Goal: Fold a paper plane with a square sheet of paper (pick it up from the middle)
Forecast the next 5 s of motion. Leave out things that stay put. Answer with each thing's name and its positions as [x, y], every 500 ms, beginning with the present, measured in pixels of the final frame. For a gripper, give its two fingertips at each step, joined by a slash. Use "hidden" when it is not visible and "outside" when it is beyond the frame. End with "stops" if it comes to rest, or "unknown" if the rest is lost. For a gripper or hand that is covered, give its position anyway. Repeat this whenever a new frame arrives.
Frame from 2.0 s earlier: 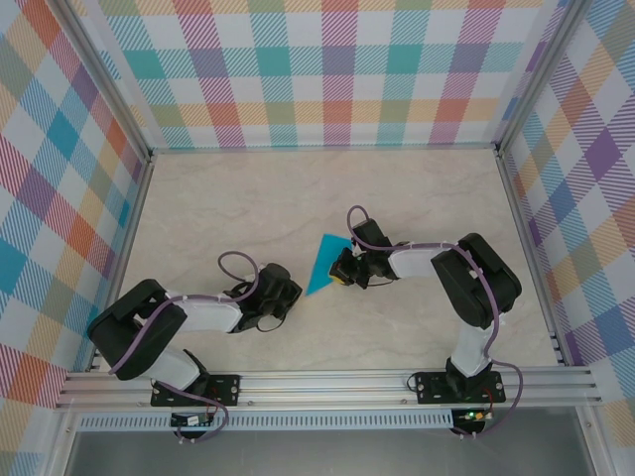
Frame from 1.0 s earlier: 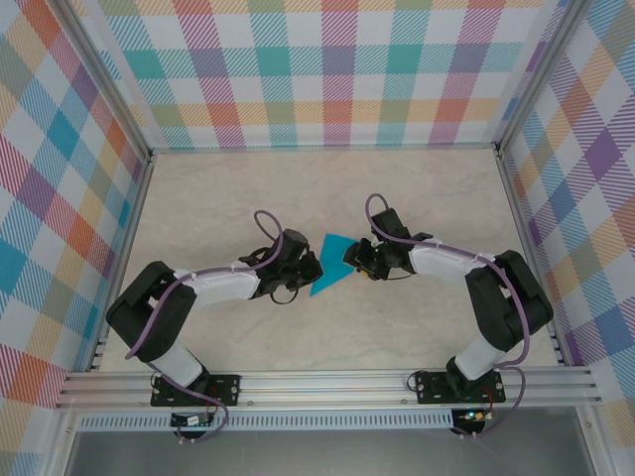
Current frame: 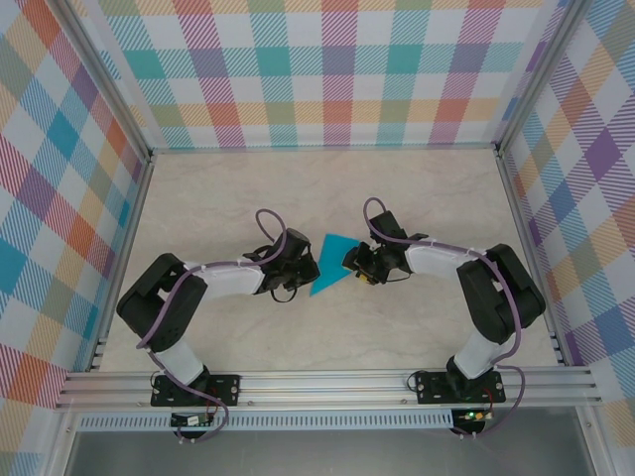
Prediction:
robot's left gripper: [313, 272]/[315, 272] [310, 266]/[311, 265] [328, 267]/[329, 267] [323, 272]/[323, 272] [321, 272]/[321, 272] [321, 272]/[321, 272] [315, 269]/[318, 269] [312, 251]/[325, 250] [308, 266]/[328, 273] [314, 268]/[332, 279] [322, 272]/[334, 282]
robot's right gripper: [345, 267]/[356, 275] [344, 270]/[355, 277] [344, 268]/[354, 276] [343, 268]/[354, 275] [343, 268]/[352, 275] [337, 264]/[343, 269] [339, 269]/[339, 269] [351, 264]/[351, 264] [342, 261]/[342, 261] [338, 260]/[338, 260] [335, 259]/[340, 265]

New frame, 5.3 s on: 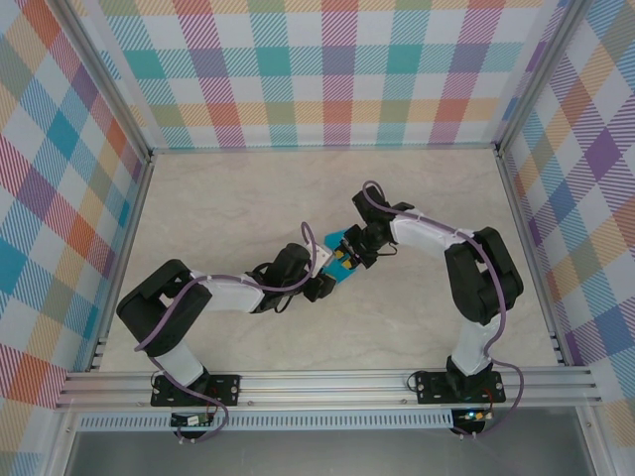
robot's right gripper: [339, 258]/[342, 263] [339, 260]/[341, 263] [340, 254]/[349, 265] [348, 238]/[362, 254] [344, 243]/[359, 259] [337, 249]/[352, 260] [329, 255]/[342, 263] stops

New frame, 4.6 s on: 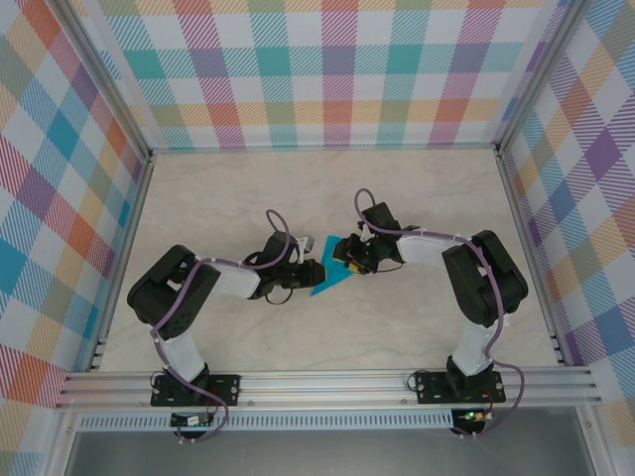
robot's left gripper: [324, 275]/[326, 274] [322, 275]/[328, 274] [314, 264]/[325, 262] [324, 267]/[327, 266] [323, 271]/[325, 270] [322, 272]/[324, 271] [323, 271]/[325, 271] [323, 269]/[325, 268] [324, 264]/[326, 263] [323, 269]/[324, 269] [323, 271]/[324, 270]

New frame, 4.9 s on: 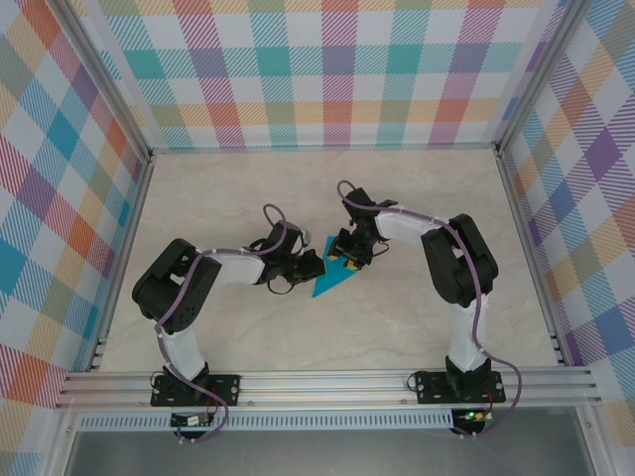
robot's right gripper: [334, 260]/[346, 266] [334, 261]/[347, 267] [335, 263]/[347, 268] [335, 263]/[346, 268] [337, 258]/[349, 263] [330, 255]/[330, 255] [329, 265]/[329, 265] [338, 262]/[338, 262] [330, 258]/[330, 258] [352, 245]/[352, 245] [338, 237]/[338, 237]

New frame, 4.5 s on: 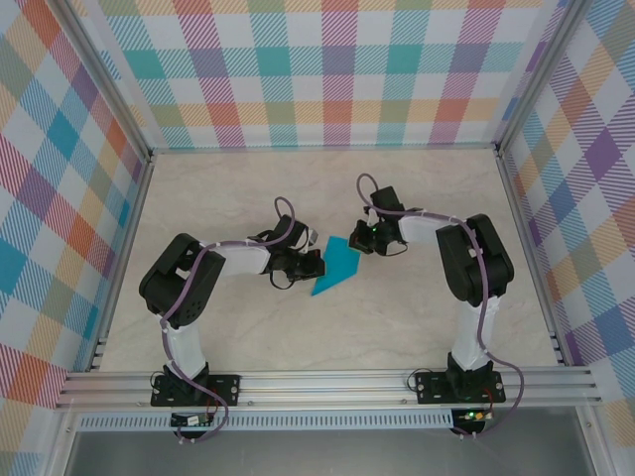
robot's left gripper: [323, 274]/[323, 274] [323, 274]/[323, 274] [323, 274]/[323, 274] [323, 274]/[323, 274] [324, 274]/[324, 274] [325, 267]/[328, 266] [329, 276]/[331, 275] [325, 285]/[326, 285] [323, 289]/[323, 289] [316, 296]/[316, 296] [319, 280]/[319, 280]
robot's right gripper: [351, 246]/[351, 246] [339, 236]/[339, 236] [347, 245]/[347, 245] [358, 240]/[358, 240] [333, 261]/[333, 261] stops

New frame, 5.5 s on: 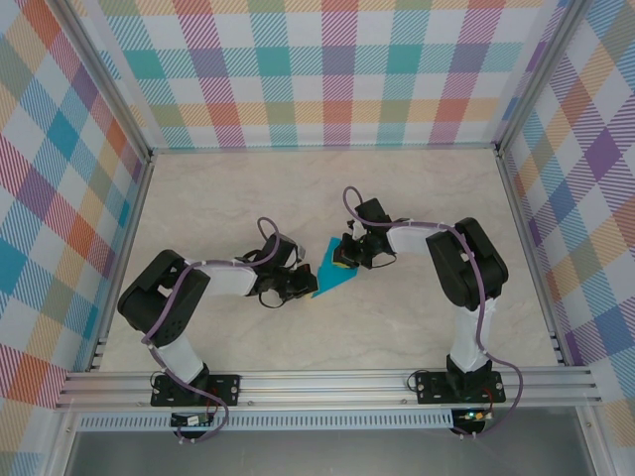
folded blue paper: [338, 264] [338, 264] [338, 264] [338, 264] [338, 264] [336, 264] [336, 264] [336, 263] [331, 239] [325, 210] [324, 211]
robot's left gripper: [316, 288]/[316, 288] [315, 288]/[315, 288] [315, 289]/[315, 289] [315, 289]/[315, 289] [313, 286]/[320, 283] [291, 250]/[319, 240] [292, 253]/[320, 242] [285, 256]/[311, 241] [282, 254]/[303, 235] [304, 236]/[312, 215] [303, 240]/[314, 217]
robot's right gripper: [335, 262]/[335, 262] [324, 264]/[324, 264] [322, 276]/[322, 276] [349, 245]/[349, 245] [367, 224]/[372, 227] [345, 250]/[357, 260] [334, 253]/[341, 260] [328, 256]/[331, 258] [325, 230]/[326, 230] [322, 204]/[322, 204] [320, 205]/[320, 206]

